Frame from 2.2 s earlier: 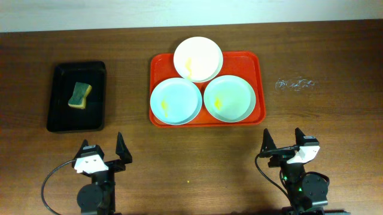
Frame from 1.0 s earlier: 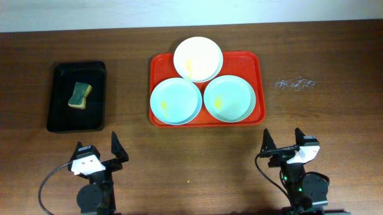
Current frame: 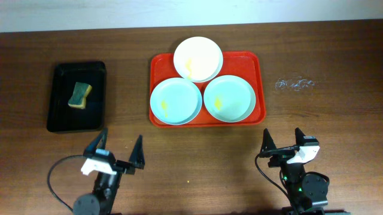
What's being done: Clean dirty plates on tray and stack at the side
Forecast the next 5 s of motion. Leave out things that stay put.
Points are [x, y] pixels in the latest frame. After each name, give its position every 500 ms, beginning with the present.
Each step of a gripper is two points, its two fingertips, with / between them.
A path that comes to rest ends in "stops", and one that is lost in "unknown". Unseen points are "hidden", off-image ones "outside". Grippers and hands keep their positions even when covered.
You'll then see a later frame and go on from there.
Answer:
green and yellow sponge: [80, 96] [80, 96] [80, 96] [80, 96] [81, 97] [72, 86] [130, 92] [177, 99] [183, 103] stops
robot's left gripper: [107, 129]/[138, 135] [113, 98]/[144, 109] [75, 90]/[102, 75] [59, 88]/[86, 81] [76, 92]/[90, 91] [70, 77]/[70, 77] [97, 64]/[97, 64] [185, 97]/[186, 97] [121, 94]/[150, 85] [119, 98]/[147, 88] [120, 99]/[149, 89]
robot's right gripper: [266, 129]/[296, 128] [266, 129]/[296, 128] [266, 129]/[296, 128] [266, 129]/[296, 128] [266, 129]/[296, 128] [266, 129]/[296, 128] [266, 129]/[296, 128] [266, 129]/[296, 128] [266, 129]/[295, 128] [272, 126]/[295, 119] [192, 95]/[205, 94]

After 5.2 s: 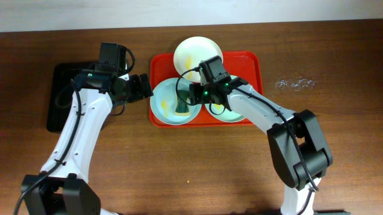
green and yellow sponge: [183, 103] [183, 103] [183, 103] [184, 104] [175, 96] [164, 94] [159, 101] [149, 94] [116, 100] stops
light blue plate: [176, 101] [176, 101] [176, 101] [177, 101] [177, 101] [175, 101] [174, 102] [174, 102] [186, 73] hidden hidden
robot's left gripper: [120, 99]/[149, 89] [124, 98]/[149, 90] [163, 99]/[181, 98] [176, 98]/[190, 97] [163, 100]/[163, 100] [176, 93]/[176, 93] [174, 104]/[174, 104] [144, 87]/[144, 87] [112, 94]/[112, 94] stops
robot's right gripper: [189, 95]/[202, 93] [197, 98]/[201, 98] [196, 101]/[203, 101] [202, 101]/[202, 101] [202, 101]/[202, 101] [201, 102]/[202, 102] [200, 101]/[200, 101] [199, 98]/[199, 98] [197, 63]/[197, 62] [199, 74]/[199, 74] [313, 74]/[314, 74]

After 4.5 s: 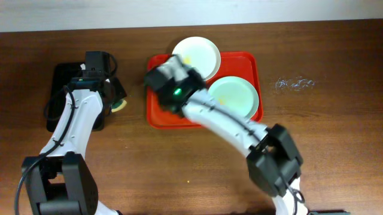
green and yellow sponge: [116, 102] [116, 102] [116, 102] [116, 101] [123, 100] [133, 99] [142, 100] [151, 99] [136, 100] [88, 106] [138, 95]
white plate: [196, 59] [196, 59] [196, 59] [186, 73] [179, 86] [179, 92] [180, 96] [180, 94] [180, 92] stops
robot's left gripper: [113, 97]/[113, 97] [113, 97]/[113, 97] [112, 96]/[112, 96] [112, 95]/[112, 95] [114, 95]/[114, 95] [139, 94]/[139, 94] [140, 94]/[140, 94] [149, 92]/[149, 92] [136, 86]/[136, 86] [75, 108]/[75, 108] [116, 75]/[116, 75]
robot's right gripper: [199, 74]/[199, 74] [313, 74]/[314, 74] [224, 45]/[248, 47] [202, 74]/[204, 74] [197, 71]/[199, 70] [206, 96]/[206, 96] [201, 89]/[206, 87] [202, 88]/[203, 88] stops

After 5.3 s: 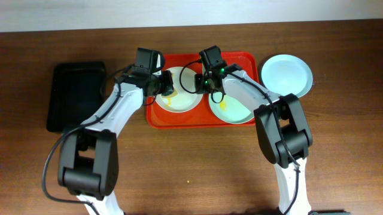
green and yellow sponge: [168, 88] [171, 94] [170, 96] [108, 85] stops
white plate: [179, 90] [179, 90] [179, 90] [177, 91] [193, 68] [207, 67] [260, 70] [287, 74] stops
robot's left gripper: [166, 82]/[166, 82] [165, 86]/[165, 86] [168, 91]/[168, 91] [106, 79]/[106, 79] stops
robot's right gripper: [202, 85]/[202, 85] [201, 86]/[201, 86] [201, 86]/[201, 86] [193, 71]/[193, 71] [201, 58]/[201, 58] [202, 75]/[202, 75] [309, 76]/[309, 76] [286, 76]/[308, 88] [245, 93]/[265, 97] [250, 95]/[266, 97] [246, 97]/[255, 98]

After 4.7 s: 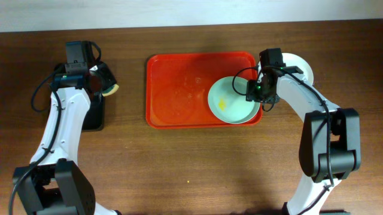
green and yellow sponge: [107, 86] [107, 86] [107, 85] [90, 97] [79, 102] [132, 76] [176, 87] [183, 93] [179, 95] [171, 95] [138, 94]
pale green plate: [234, 100] [227, 100] [206, 99] [200, 97] [196, 96] [193, 95] [192, 94] [191, 95] stops
robot's left gripper: [104, 80]/[104, 80] [104, 80]/[104, 80] [104, 79]/[104, 79] [83, 85]/[83, 85] [77, 100]/[77, 100] [128, 64]/[128, 64] [187, 83]/[187, 83] [183, 88]/[183, 88] [193, 94]/[193, 94] [168, 89]/[168, 89] [180, 89]/[180, 89]
robot's right gripper: [248, 96]/[261, 97] [243, 99]/[254, 100] [229, 101]/[229, 101] [221, 98]/[221, 98] [221, 97]/[221, 97] [214, 90]/[223, 90] [216, 90]/[216, 90] stops

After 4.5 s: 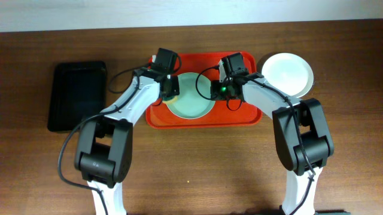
green and yellow sponge: [171, 95] [138, 94] [105, 93] [77, 99] [75, 97] stops
pale green plate: [190, 96] [189, 96] [188, 96] [188, 97] [199, 88] [224, 75] [266, 68] [302, 70] [291, 73] [287, 74] [287, 74]
robot's left gripper: [168, 89]/[168, 89] [180, 89]/[180, 89] [111, 68]/[111, 68] [72, 94]/[82, 86] [55, 90]/[78, 71] stops
robot's right gripper: [214, 93]/[215, 93] [214, 93]/[215, 93] [212, 93]/[212, 93] [212, 93]/[212, 93] [232, 85]/[232, 85] [260, 51]/[260, 51] [286, 63]/[286, 63] [304, 79]/[311, 84] [279, 116]/[312, 128] [282, 137]/[315, 146] [266, 135]/[295, 134]

